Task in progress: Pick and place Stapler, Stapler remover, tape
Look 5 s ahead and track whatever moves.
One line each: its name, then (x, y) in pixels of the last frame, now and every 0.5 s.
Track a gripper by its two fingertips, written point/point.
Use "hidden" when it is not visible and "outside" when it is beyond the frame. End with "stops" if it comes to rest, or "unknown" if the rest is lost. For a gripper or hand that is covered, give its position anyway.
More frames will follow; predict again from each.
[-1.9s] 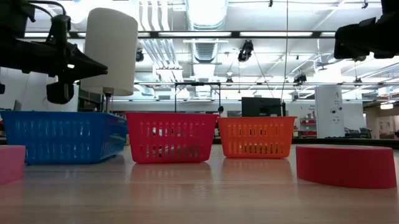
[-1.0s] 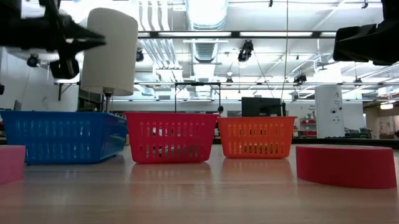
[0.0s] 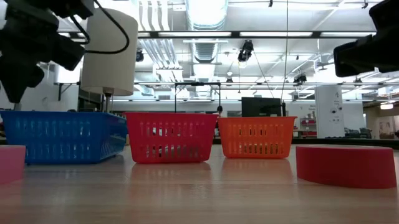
dark blue stapler: hidden hidden hidden hidden hidden (58, 99) (156, 83) (174, 149) stops
robot's left gripper: (18, 97)/(22, 86) outside outside outside outside (88, 74)/(88, 73) (160, 61)/(160, 60) (171, 83)/(173, 77) (157, 70)/(162, 62) (145, 111)/(153, 108) (144, 132)/(150, 135)
robot's right gripper: (338, 58)/(338, 58) (338, 58)/(338, 58) (338, 58)/(338, 58) (338, 58)/(338, 58) (338, 58)/(338, 58) (338, 59)/(338, 59) (338, 59)/(338, 59) (339, 60)/(339, 60) (339, 62)/(339, 62) (339, 63)/(339, 63) (340, 69)/(340, 69)

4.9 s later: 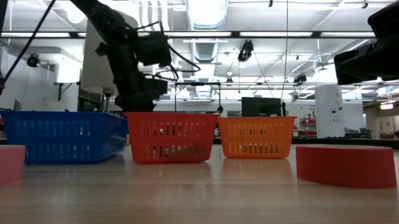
yellow staple remover: hidden hidden hidden hidden (227, 90) (233, 106) (244, 133) (251, 149) stops
robot's left gripper: (143, 129)/(150, 132) (143, 141)/(148, 144) (148, 140)/(150, 141) (165, 111)/(166, 111) (210, 77)/(210, 77) (242, 89)/(243, 86) (242, 93)/(249, 80) (143, 59)/(148, 46) (13, 56)/(15, 37) outside outside

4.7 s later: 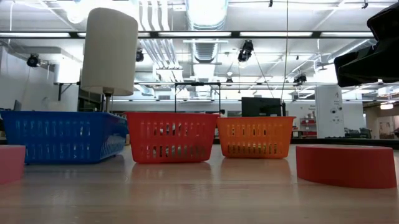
yellow-green staple remover: hidden hidden hidden hidden hidden hidden hidden (118, 42) (185, 55) (222, 80) (238, 112)
robot's left gripper: outside outside outside outside outside outside outside (126, 35)/(131, 22) (187, 52)/(193, 41) (221, 84)/(229, 77) (233, 104)/(241, 101)

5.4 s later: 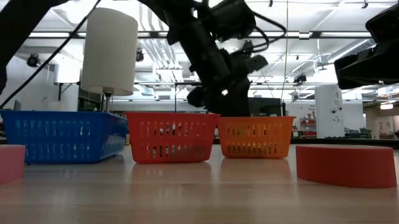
yellow-green staple remover: (244, 133) (242, 136) (241, 147) stops
pink tape roll: (5, 164) (5, 164) (5, 164) (5, 164) (5, 164) (5, 164) (5, 164) (5, 164) (5, 164) (5, 164) (15, 145)
robot's left gripper: (236, 122)/(244, 120) (233, 128)/(241, 126) (231, 120)/(244, 117) (205, 100)/(215, 98) (194, 103)/(201, 104) (199, 102)/(204, 101) (163, 85)/(164, 81) (41, 52)/(25, 36) outside outside outside
robot's right gripper: (341, 75)/(341, 75) (342, 76)/(342, 76) (342, 76)/(341, 76) (342, 77)/(342, 77) (342, 77)/(342, 77) (342, 77)/(342, 77) (342, 83)/(342, 83) (341, 81)/(341, 81) (341, 78)/(341, 78) stops

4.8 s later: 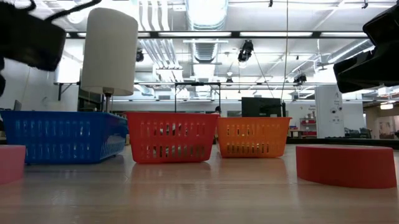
pink tape roll: (5, 164) (30, 116) (55, 68) (75, 51) (86, 80) (82, 113) (77, 143) (79, 146) (81, 149) stops
robot's left gripper: outside outside (15, 82)/(14, 75) (92, 57)/(94, 53) (90, 83)/(92, 82) (92, 111)/(94, 110) (87, 132)/(89, 132) (90, 133)/(94, 133) (90, 130)/(99, 129) (129, 97)/(138, 92) (156, 87)/(165, 81)

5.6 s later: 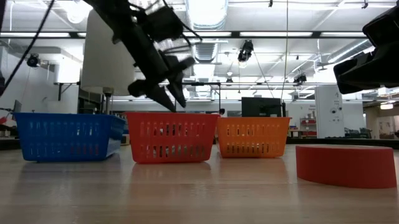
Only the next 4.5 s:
robot's left gripper: (174, 104)/(183, 100) (177, 128)/(186, 127) (176, 133)/(183, 133) (181, 133)/(181, 133) (177, 120)/(177, 120) (176, 125)/(181, 123) (172, 135)/(182, 134) (175, 138)/(177, 138) (166, 114)/(168, 114) (121, 86)/(124, 85)

